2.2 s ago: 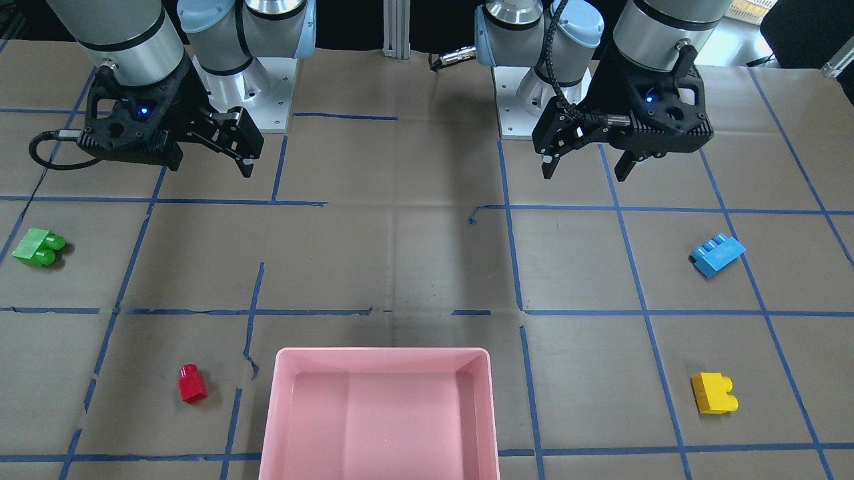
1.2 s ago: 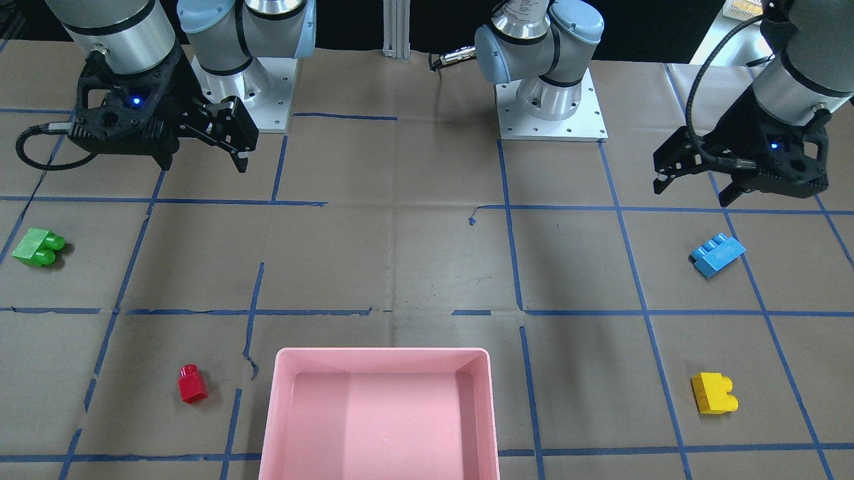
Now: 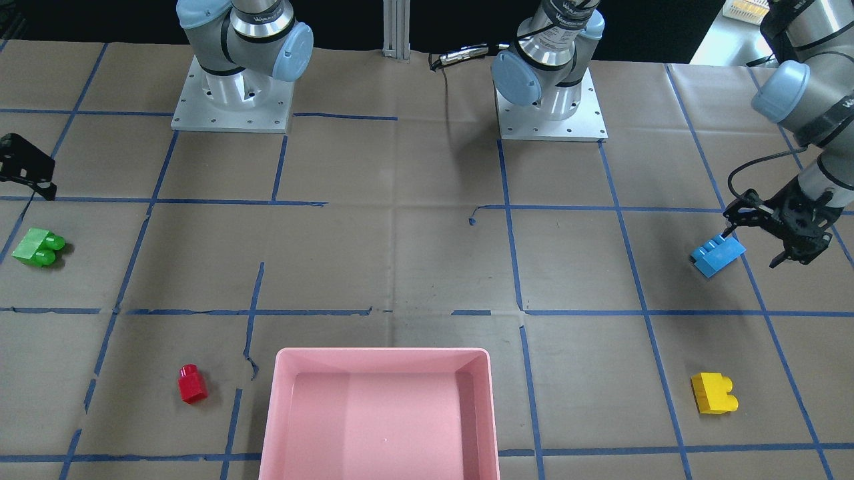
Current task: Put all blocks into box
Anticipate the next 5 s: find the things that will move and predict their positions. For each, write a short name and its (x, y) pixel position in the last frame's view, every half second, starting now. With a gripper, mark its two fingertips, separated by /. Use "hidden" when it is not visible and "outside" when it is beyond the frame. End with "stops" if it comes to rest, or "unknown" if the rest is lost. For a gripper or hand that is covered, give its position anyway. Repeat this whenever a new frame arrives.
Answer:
green block: (40, 248) (40, 248) (40, 248) (40, 248) (34, 248) (27, 247) (23, 247) (23, 279) (23, 311) (55, 339) (151, 360)
blue block: (717, 255) (717, 255) (717, 255) (717, 255) (717, 256) (717, 258) (717, 259) (670, 296) (623, 334) (560, 379) (461, 439)
robot's left gripper: (768, 264)/(724, 237) (750, 271)/(711, 243) (736, 267)/(701, 239) (728, 267)/(694, 238) (722, 265)/(692, 240) (714, 261)/(699, 249) (706, 253)/(702, 251) (697, 264)/(692, 262) (646, 302)/(640, 300) (541, 372)/(535, 371) (452, 423)/(436, 420)
robot's right gripper: (56, 202)/outside outside outside (51, 257)/(7, 247) (65, 255)/(21, 247) (55, 249)/(22, 242) (37, 249)/(5, 243) outside outside (103, 332)/(57, 327) (210, 354)/(167, 347)

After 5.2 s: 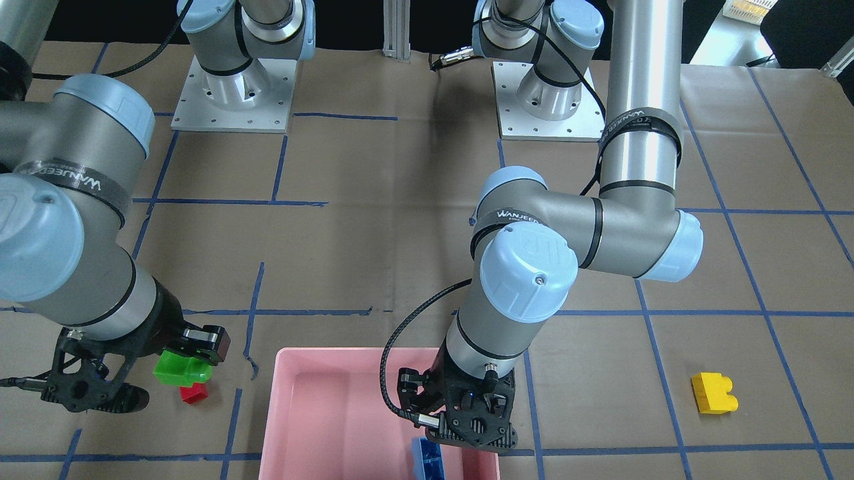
green block: (183, 367) (257, 385) (313, 402) (330, 416) (347, 431) (359, 440) stops
yellow block: (714, 393) (714, 393) (714, 393) (714, 393) (714, 393) (714, 393) (714, 393) (677, 402) (620, 414) (564, 427) (439, 404)
robot's left gripper: (449, 426)/(422, 422) (520, 422)/(456, 413) (673, 401)/(613, 400) (760, 376)/(704, 377) (772, 384)/(718, 377) (755, 397)/(704, 387) (737, 395)/(690, 385) (728, 393)/(694, 386) (710, 403)/(677, 398) (581, 418)/(545, 414) (470, 406)/(458, 403)
robot's right gripper: (218, 359)/(175, 352) (268, 373)/(227, 364) (345, 395)/(306, 387) (359, 405)/(301, 394) (321, 362)/(256, 360) (234, 334)/(166, 345) (192, 326)/(128, 346) (203, 342)/(148, 369) (219, 353)/(169, 382) (221, 365)/(174, 392) (211, 380)/(177, 397)

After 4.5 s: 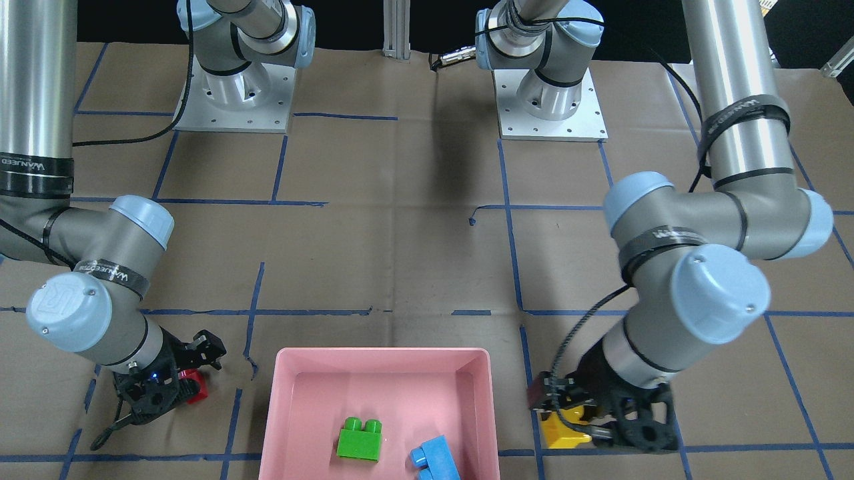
yellow block: (564, 427) (439, 404) (443, 401) stops
red block: (192, 384) (188, 389) (181, 397) (219, 404) (257, 411) (294, 415) (331, 418) (335, 410) (323, 396) (315, 417) (307, 437)
robot's left gripper: (581, 418)/(545, 414) (470, 406)/(458, 403) (486, 385)/(446, 377) (545, 282)/(482, 274) (588, 203)/(522, 199) (596, 178)/(532, 174) (600, 166)/(535, 162) stops
robot's right gripper: (221, 365)/(174, 392) (211, 380)/(177, 397) (190, 399)/(170, 409) (153, 415)/(128, 425) (246, 408)/(220, 413) (337, 422)/(314, 424) (356, 421)/(305, 425) (352, 404)/(291, 408) (338, 394)/(275, 408) (332, 411)/(269, 434) (324, 437)/(256, 443)

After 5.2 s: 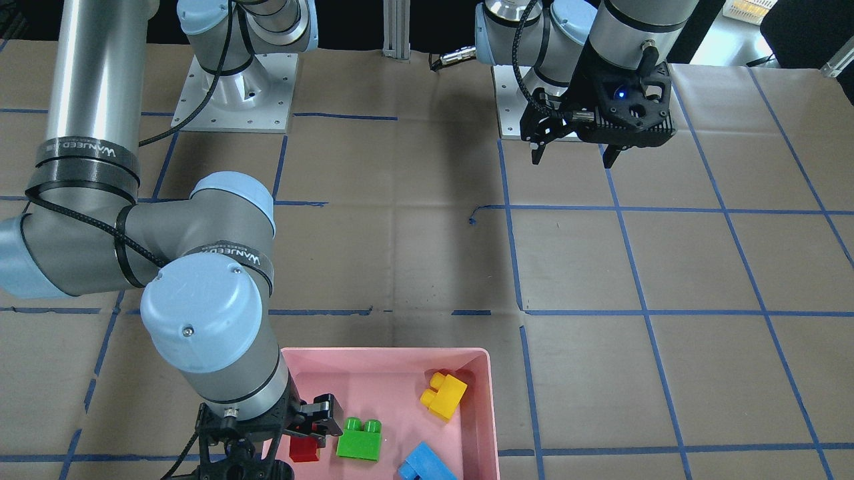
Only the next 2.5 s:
robot's right gripper: (322, 442)/(253, 445) (335, 434)/(271, 423) (341, 419)/(281, 402) (284, 355)/(216, 346) (238, 247)/(167, 240) (243, 190)/(173, 184)

